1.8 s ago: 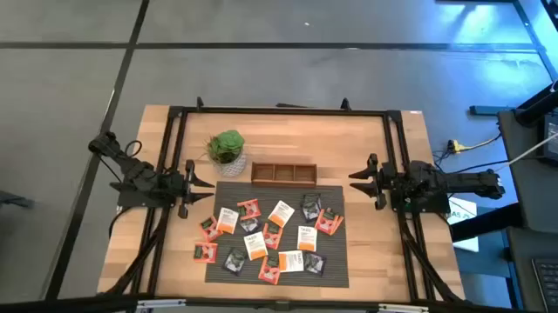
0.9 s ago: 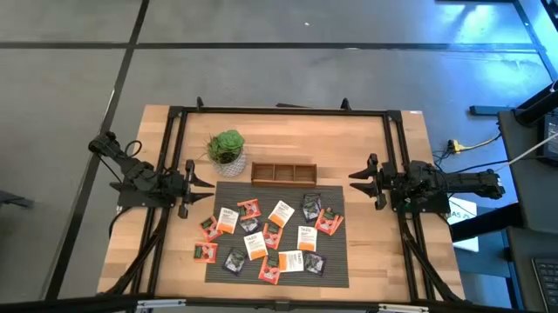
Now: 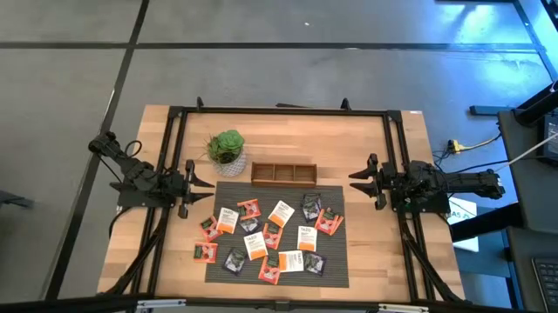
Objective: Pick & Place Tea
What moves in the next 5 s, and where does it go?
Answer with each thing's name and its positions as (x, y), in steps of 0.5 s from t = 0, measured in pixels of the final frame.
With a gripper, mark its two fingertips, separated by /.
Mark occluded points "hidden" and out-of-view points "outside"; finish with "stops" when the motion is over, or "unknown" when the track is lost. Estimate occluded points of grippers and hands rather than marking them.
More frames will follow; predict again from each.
robot's left gripper: (215, 187)/(214, 194) (215, 187)/(214, 194) (215, 187)/(214, 194) (215, 187)/(214, 194) (215, 187)/(214, 194) (215, 187)/(214, 194) (215, 187)/(214, 194) (215, 187)/(215, 193) (214, 184)/(214, 190) (221, 184)/(221, 190) (241, 198)/(240, 204)
robot's right gripper: (350, 184)/(349, 177) (350, 184)/(349, 177) (350, 184)/(349, 177) (350, 184)/(349, 177) (350, 184)/(348, 177) (350, 184)/(349, 177) (350, 184)/(349, 177) (349, 184)/(349, 176) (354, 179)/(352, 170) (336, 189)/(333, 173) (317, 213)/(314, 199)

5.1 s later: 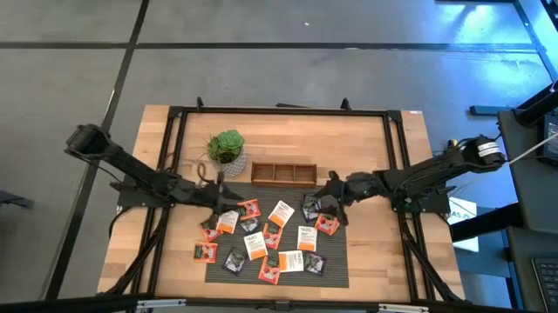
black tea bag: (311, 203) (311, 203) (311, 203) (311, 204) (312, 206) (312, 207) (312, 209) (313, 210) (313, 212) stops
robot's left gripper: (246, 202)/(245, 208) (265, 214)/(264, 221) (270, 217)/(269, 224) (270, 217)/(269, 223) (271, 213)/(270, 220) (296, 221)/(296, 221) (315, 223)/(315, 223) (309, 217)/(309, 217) stops

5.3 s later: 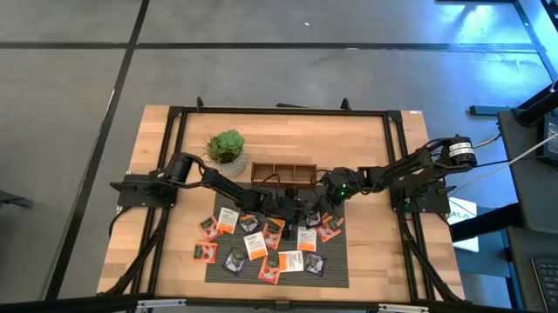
black tea bag: (313, 217) (313, 215) (307, 194) (305, 170) stops
robot's left gripper: (305, 219)/(305, 219) (305, 218)/(305, 218) (294, 218)/(293, 222) (281, 228)/(279, 232) (281, 227)/(279, 231) (280, 228)/(278, 232) (284, 202)/(283, 206) (285, 197)/(285, 201) (303, 234)/(302, 238) (317, 234)/(317, 238) (320, 228)/(320, 232)
robot's right gripper: (313, 210)/(316, 207) (315, 207)/(315, 207) (312, 191)/(312, 191) (310, 161)/(310, 161) (306, 161)/(306, 161) (306, 163)/(307, 160) (308, 153)/(311, 147) (305, 165)/(307, 159) (317, 210)/(318, 204) (330, 217)/(333, 213) (335, 223)/(338, 220)

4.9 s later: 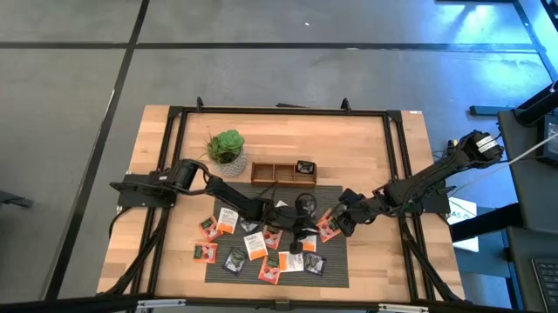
red-orange tea bag: (327, 228) (327, 228) (327, 228) (328, 230) (327, 230) (327, 230) (323, 226) (309, 202) (294, 167) hidden hidden
robot's left gripper: (320, 230)/(320, 234) (320, 225)/(320, 228) (321, 231)/(321, 234) (321, 232)/(321, 235) (320, 232)/(320, 235) (320, 231)/(320, 234) (314, 222)/(314, 226) (291, 228)/(291, 231) (269, 237)/(268, 241) stops
robot's right gripper: (335, 223)/(338, 219) (335, 226)/(338, 222) (334, 226)/(337, 222) (334, 227)/(337, 223) (334, 229)/(337, 226) (334, 229)/(335, 228) (334, 227)/(334, 227) (314, 196)/(315, 196) (296, 163)/(296, 163) (290, 161)/(290, 161) (287, 157)/(287, 157)

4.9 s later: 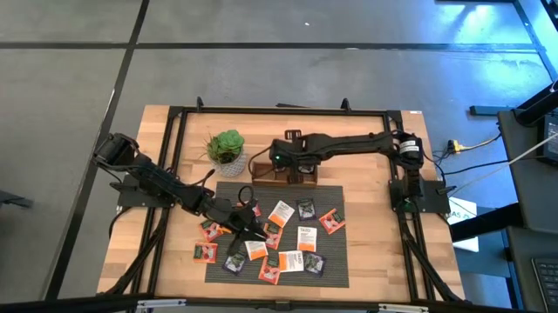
robot's left gripper: (267, 237)/(266, 241) (267, 237)/(266, 241) (267, 237)/(266, 241) (266, 238)/(265, 241) (296, 238)/(295, 241) (317, 233)/(317, 236) (301, 226)/(301, 229) (301, 243)/(301, 246) (302, 250)/(302, 253) stops
robot's right gripper: (287, 157)/(287, 157) (287, 161)/(287, 161) (288, 163)/(288, 158) (304, 167)/(305, 160) (329, 208)/(331, 202) (338, 211)/(341, 206) (321, 202)/(324, 197) (315, 220)/(317, 214) (313, 229)/(315, 224) (311, 233)/(313, 225) (311, 238)/(314, 227)

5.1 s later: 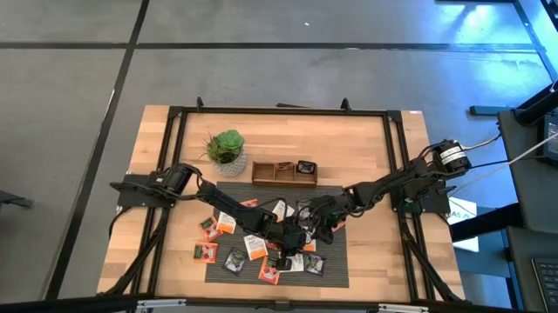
white and orange tea bag: (307, 238) (307, 238) (306, 238) (306, 238) (306, 238) (305, 237) (301, 230) (288, 206) (269, 166) (265, 165) (264, 165)
robot's left gripper: (302, 250)/(301, 253) (302, 250)/(301, 253) (302, 250)/(301, 253) (302, 250)/(301, 253) (302, 250)/(301, 254) (300, 250)/(299, 253) (288, 245)/(287, 249) (259, 229)/(258, 233) stops
robot's right gripper: (311, 238)/(314, 228) (311, 236)/(312, 231) (308, 237)/(309, 232) (306, 237)/(308, 230) (308, 236)/(309, 233) (308, 233)/(308, 233) (306, 228)/(306, 228) (294, 201)/(294, 201) (271, 165)/(271, 165) (269, 162)/(269, 162) (270, 160)/(270, 160)

